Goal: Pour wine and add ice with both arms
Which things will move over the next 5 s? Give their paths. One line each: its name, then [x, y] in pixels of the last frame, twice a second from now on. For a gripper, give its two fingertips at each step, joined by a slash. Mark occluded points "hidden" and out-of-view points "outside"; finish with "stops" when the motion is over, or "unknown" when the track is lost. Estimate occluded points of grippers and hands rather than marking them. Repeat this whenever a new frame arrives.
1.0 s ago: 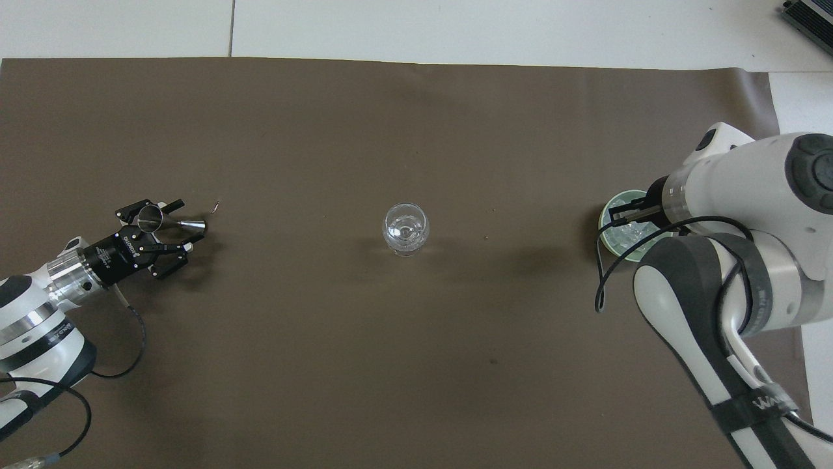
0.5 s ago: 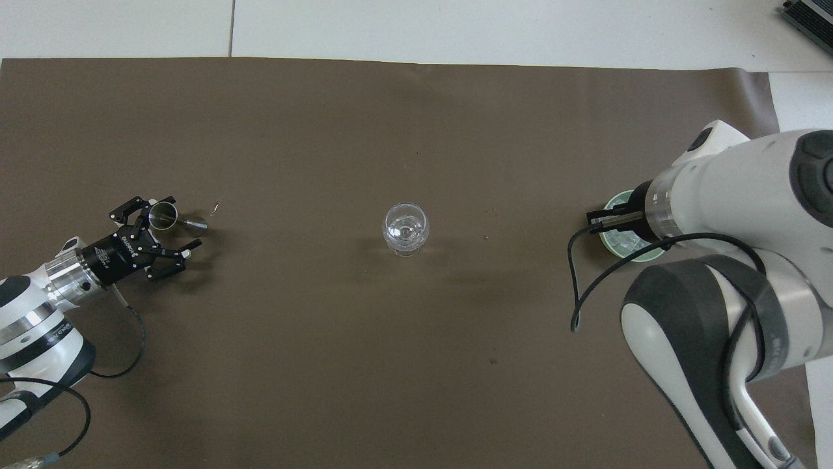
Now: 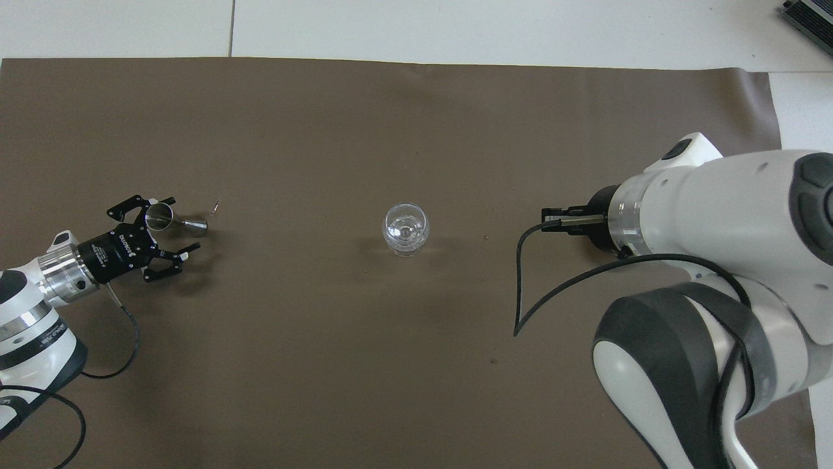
robot's left gripper: [173, 200]/[196, 241] [168, 213]/[185, 257] [145, 205]/[153, 252] [105, 183]/[101, 231] [64, 140]/[55, 193] [31, 126]/[1, 176] [51, 133]/outside [28, 161]/outside [45, 202]/outside [83, 229]/[13, 235] [90, 242]/[21, 245]
robot's right gripper: [564, 220]/[550, 220] [478, 213]/[465, 209] [428, 213]/[416, 207] [410, 217]/[398, 212] [408, 219]/[396, 214] [411, 219]/[394, 212] [425, 219]/[380, 200] [493, 192]/[440, 173] [558, 189]/[499, 174] [605, 193]/[542, 178] [686, 210]/[616, 199]

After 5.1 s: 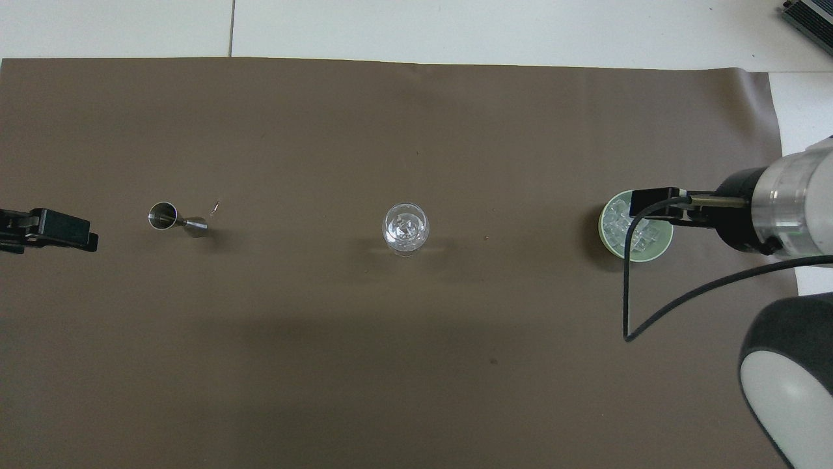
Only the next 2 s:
robot's left gripper: [89, 242]/[20, 245] [88, 242]/[19, 245] [79, 235]/[9, 239] [70, 225]/outside [72, 227]/[1, 230]
robot's right gripper: [708, 218]/[637, 208] [753, 236]/[681, 227] [781, 233]/[708, 224] stops

